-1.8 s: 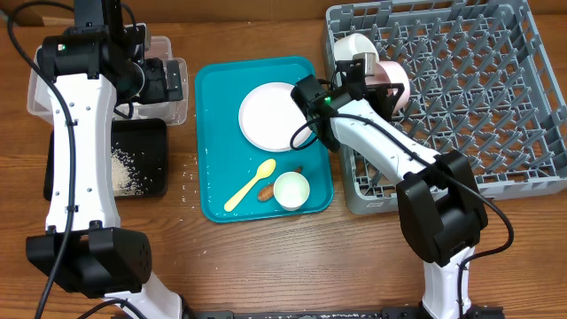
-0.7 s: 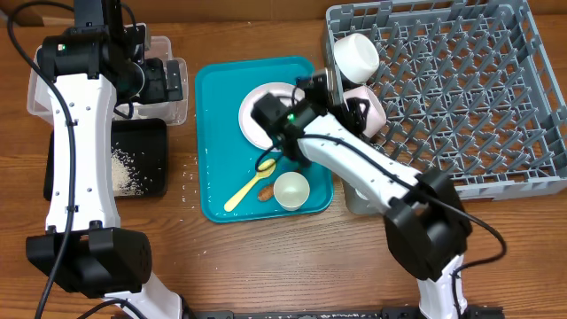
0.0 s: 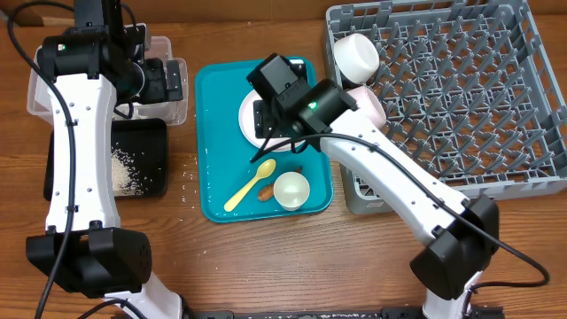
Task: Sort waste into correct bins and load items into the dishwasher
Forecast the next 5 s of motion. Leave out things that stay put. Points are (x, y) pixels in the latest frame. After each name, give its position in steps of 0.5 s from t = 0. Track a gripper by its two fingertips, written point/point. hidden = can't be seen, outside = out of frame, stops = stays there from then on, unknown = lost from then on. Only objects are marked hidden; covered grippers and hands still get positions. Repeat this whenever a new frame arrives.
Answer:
pink plate: (276, 117) (276, 117) (276, 117) (265, 121) (255, 121) (285, 61) (402, 16) (423, 27) (414, 50) (409, 64) hidden
robot's right gripper: (266, 120)/(302, 118) (285, 128)/(308, 133) (291, 138)/(308, 143) (291, 139)/(299, 142) (293, 128)/(293, 128) (323, 64)/(324, 65) (450, 20)/(451, 20) (461, 45)/(461, 45) (443, 61)/(444, 61) (409, 63)/(454, 69) (351, 89)/(399, 96)

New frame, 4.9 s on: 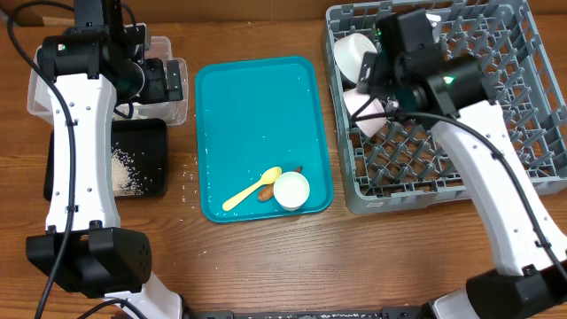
white cup: (291, 191) (291, 191) (291, 191) (291, 191) (289, 181) (264, 119) (266, 104) (263, 102) (260, 101) (255, 102) (275, 93)
robot's left gripper: (133, 97)/(180, 90) (139, 92)/(185, 83) (239, 141)/(273, 152) (264, 173)/(284, 185) (275, 174)/(275, 174) (247, 121)/(247, 120) (251, 107)/(251, 107) (251, 108)/(251, 108) (250, 106)/(250, 106) (253, 109)/(252, 105) (253, 112)/(252, 106)
robot's right gripper: (365, 78)/(416, 85) (345, 106)/(391, 112) (401, 97)/(450, 110) (410, 96)/(460, 111) (400, 94)/(448, 110) (320, 89)/(346, 90) (274, 116)/(288, 101) (274, 110)/(279, 92) (273, 108)/(276, 92) (264, 115)/(267, 99) (291, 98)/(294, 84)

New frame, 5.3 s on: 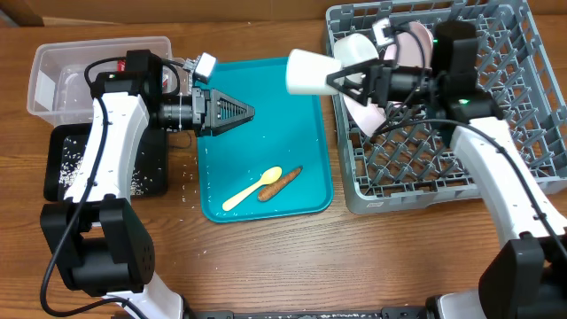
white cup: (314, 74) (350, 108) (378, 147) (388, 163) (383, 164) stops
robot's left gripper: (252, 114)/(253, 110) (222, 120)/(235, 119) (222, 120)/(238, 120) (220, 124)/(236, 124) (220, 124)/(235, 124) (220, 124)/(235, 124) (220, 124)/(235, 124) (220, 128)/(235, 128) (232, 154)/(247, 157) (251, 156)/(270, 165) (266, 180)/(282, 191)
robot's right gripper: (329, 80)/(337, 75) (371, 118)/(394, 122) (389, 143)/(417, 147) (382, 148)/(409, 151) (380, 153)/(408, 156) (371, 161)/(398, 163) (359, 161)/(403, 167) (359, 150)/(404, 156) (353, 153)/(398, 157) (338, 150)/(383, 153) (320, 148)/(364, 149)

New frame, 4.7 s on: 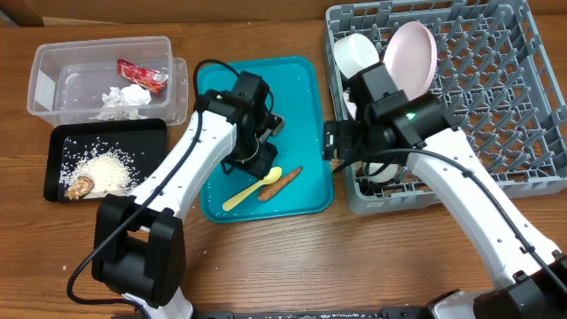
yellow spoon: (253, 188) (253, 188) (253, 188) (253, 188) (253, 188) (253, 188) (253, 188) (251, 186) (248, 183) (248, 183) (263, 175)
carrot: (279, 184) (279, 184) (279, 184) (241, 155) (172, 151) (139, 166) (136, 173) (139, 177) stops
robot's left gripper: (249, 165)/(268, 173) (266, 187)/(281, 198) (272, 193)/(277, 197) (262, 166)/(266, 167) (150, 161)/(155, 158) (135, 181)/(139, 177) (133, 187)/(146, 177) (125, 194)/(158, 168) (106, 155)/(140, 126) (103, 150)/(137, 121) (103, 150)/(137, 121)
robot's right gripper: (324, 148)/(368, 149) (323, 148)/(367, 149) (323, 148)/(368, 149) (322, 145)/(366, 146) (276, 150)/(314, 153) (249, 178)/(279, 182) (245, 182)/(268, 187) (258, 190)/(258, 190) (256, 161)/(273, 164) (247, 178)/(269, 180) (269, 177)/(270, 178)

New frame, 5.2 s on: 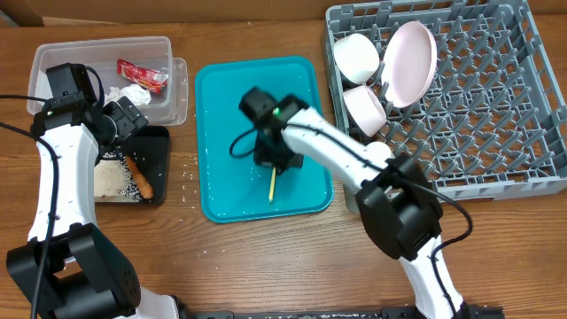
yellow spoon: (274, 169) (346, 92) (375, 110) (404, 127) (428, 141) stops
robot's left gripper: (103, 150)/(137, 121) (103, 150)/(137, 121) (103, 150)/(137, 121) (103, 150)/(137, 121) (103, 150)/(137, 121) (103, 150)/(137, 121) (103, 150)/(137, 121) (103, 150)/(137, 121) (103, 150)/(137, 121) (104, 146)/(139, 117) (127, 107)/(183, 103)
robot's right gripper: (276, 164)/(276, 164) (353, 79)/(354, 79) (441, 120)/(441, 121) (431, 99)/(462, 132) (478, 97)/(531, 129) (513, 178)/outside (421, 167)/(468, 163) (407, 180)/(448, 177) stops

